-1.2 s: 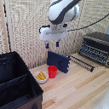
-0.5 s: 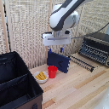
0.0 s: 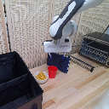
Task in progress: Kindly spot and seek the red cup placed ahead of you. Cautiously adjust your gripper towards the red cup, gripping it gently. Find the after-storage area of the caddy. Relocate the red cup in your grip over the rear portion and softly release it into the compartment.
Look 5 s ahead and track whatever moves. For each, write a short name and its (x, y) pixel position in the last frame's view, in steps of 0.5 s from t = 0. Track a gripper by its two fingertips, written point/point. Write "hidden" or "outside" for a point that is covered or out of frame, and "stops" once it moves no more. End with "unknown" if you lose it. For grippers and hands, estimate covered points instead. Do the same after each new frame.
red cup: (52, 72) (52, 72) (53, 71) (55, 72) (56, 71) (56, 60) (52, 48) (44, 39) (34, 32) (21, 34) (11, 42)
gripper: (63, 58)/(53, 58) (65, 65)/(56, 66) (67, 72)/(57, 72) (66, 73)/(57, 73) (62, 71)/(60, 71) (61, 60)/(61, 60) (58, 47)/(58, 47) (50, 37)/(50, 37) (40, 31)/(40, 31) (27, 32)/(27, 32) (15, 43)/(14, 43)

